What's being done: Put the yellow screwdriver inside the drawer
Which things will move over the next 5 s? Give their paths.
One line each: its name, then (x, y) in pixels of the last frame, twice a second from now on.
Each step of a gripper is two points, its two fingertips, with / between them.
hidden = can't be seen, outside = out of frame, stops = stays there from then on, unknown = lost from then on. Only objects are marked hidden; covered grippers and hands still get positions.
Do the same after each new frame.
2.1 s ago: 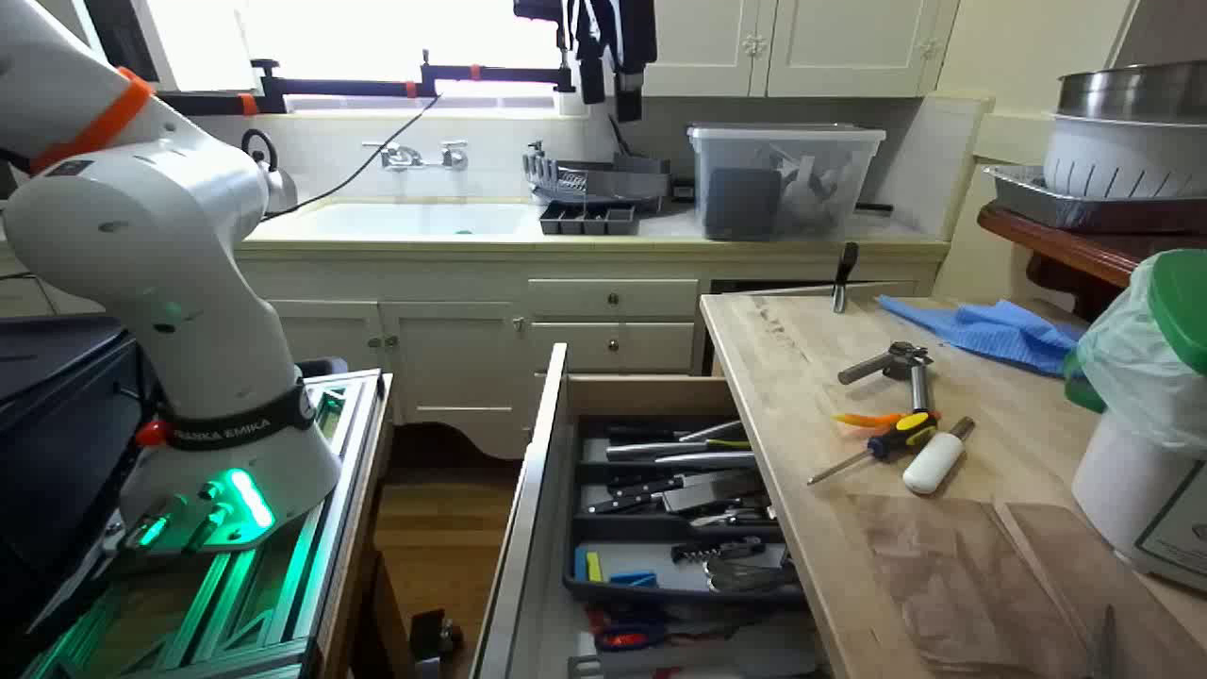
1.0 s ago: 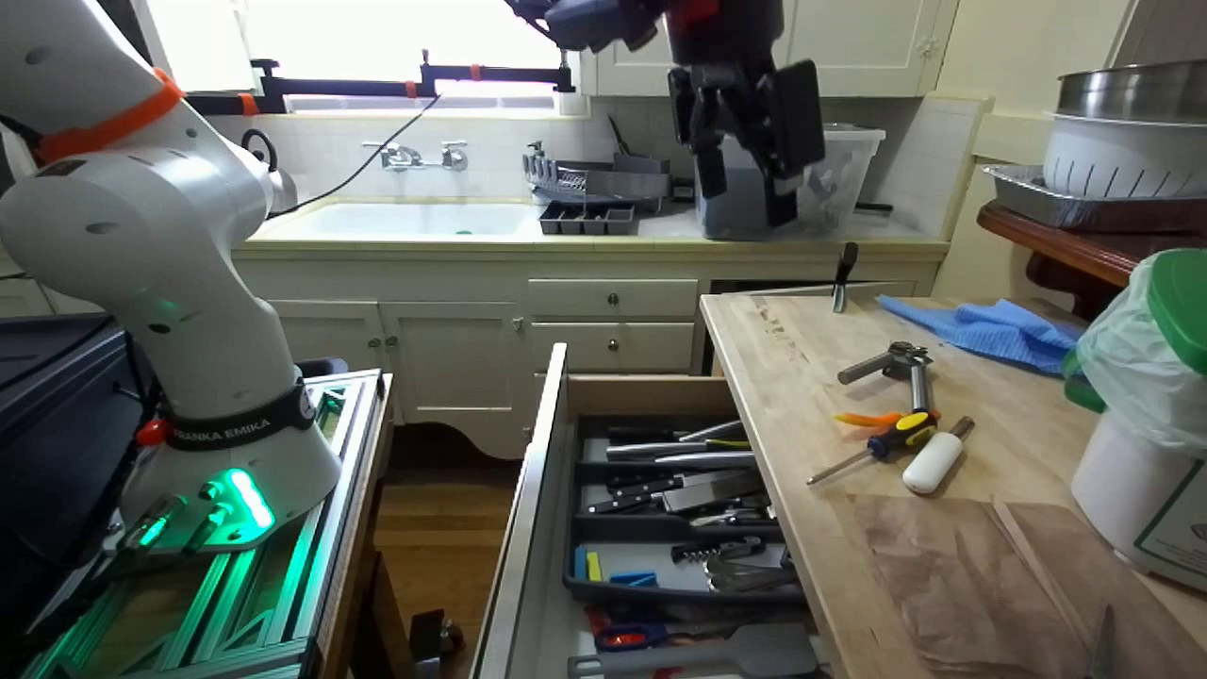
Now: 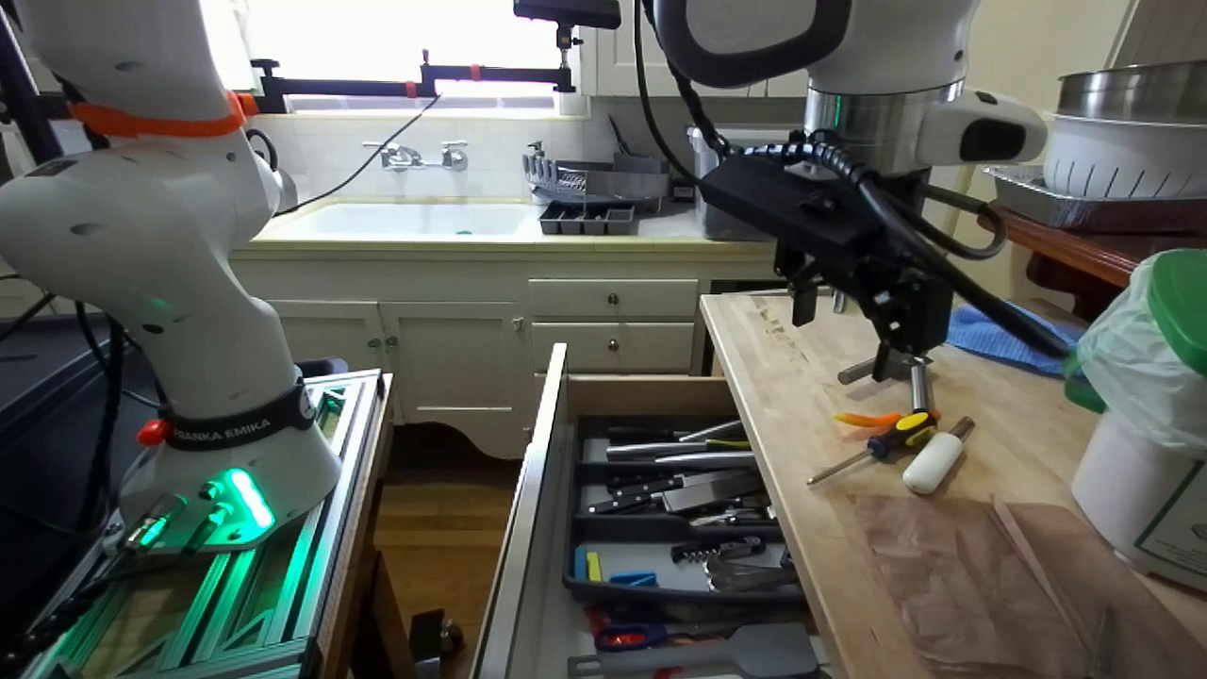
yellow and black screwdriver: (881, 445) (881, 445) (881, 445) (881, 445) (881, 445) (881, 445) (879, 443) (850, 412) (789, 392) (706, 475) (671, 591)
gripper: (882, 377)/(805, 328) (952, 422)/(864, 376) (959, 426)/(881, 388) (929, 425)/(894, 407) (920, 433)/(882, 412) (908, 442)/(879, 424) (899, 451)/(877, 436) (890, 435)/(873, 424) (800, 391)/(786, 379) (719, 456)/(702, 441) (695, 652)/(671, 635)

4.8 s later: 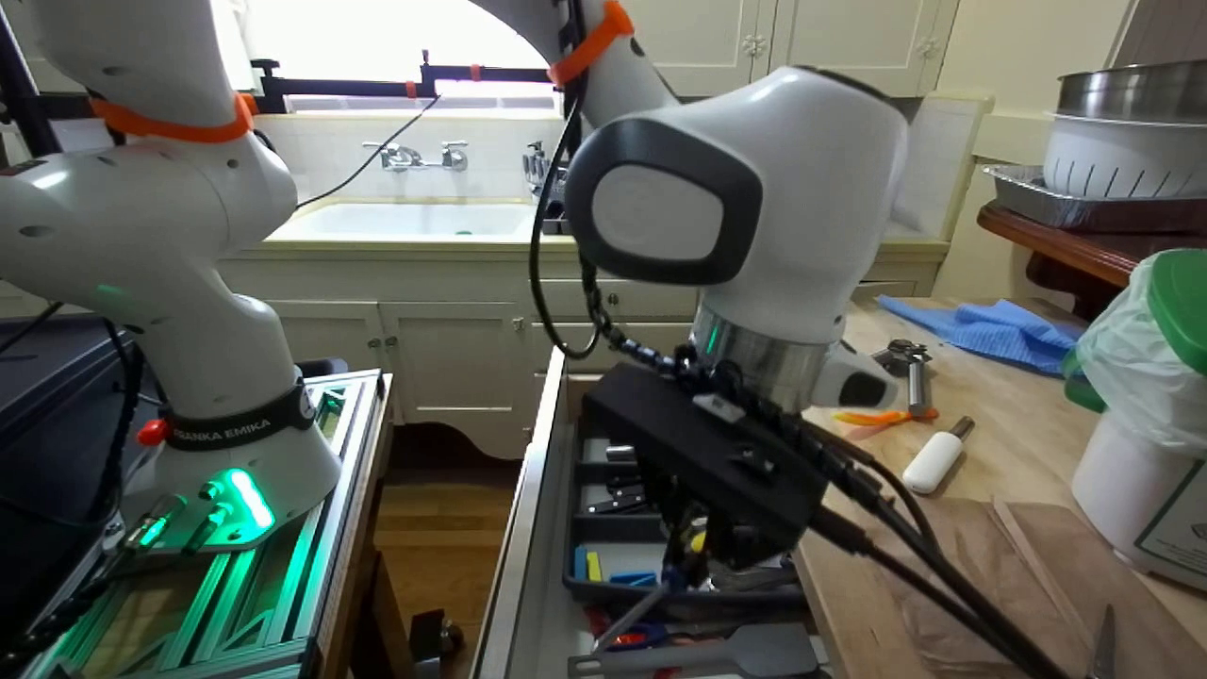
yellow and black screwdriver: (670, 579) (672, 610) (675, 641) (677, 662) hidden hidden hidden hidden hidden hidden hidden
gripper: (695, 581)/(673, 565) (697, 653)/(673, 636) (698, 653)/(674, 636) (715, 664)/(690, 650) (679, 674)/(656, 666) outside outside outside outside outside outside

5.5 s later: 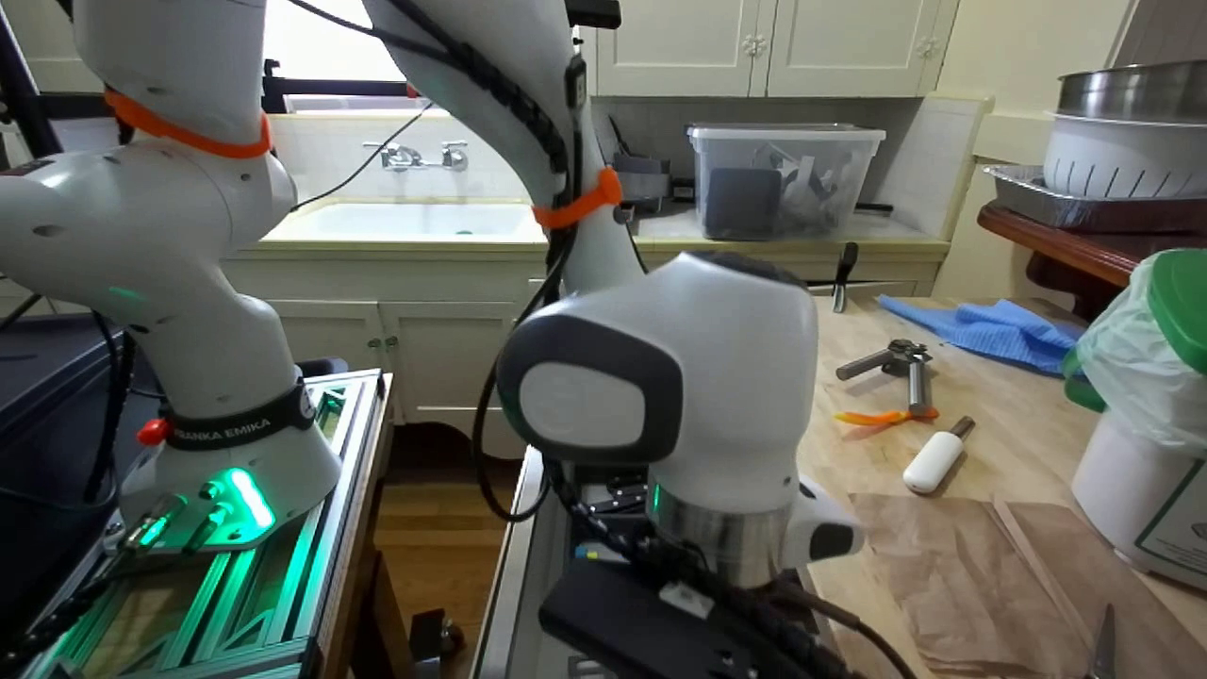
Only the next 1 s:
gripper: outside (809, 603)/(688, 540) (887, 401)/(747, 378)

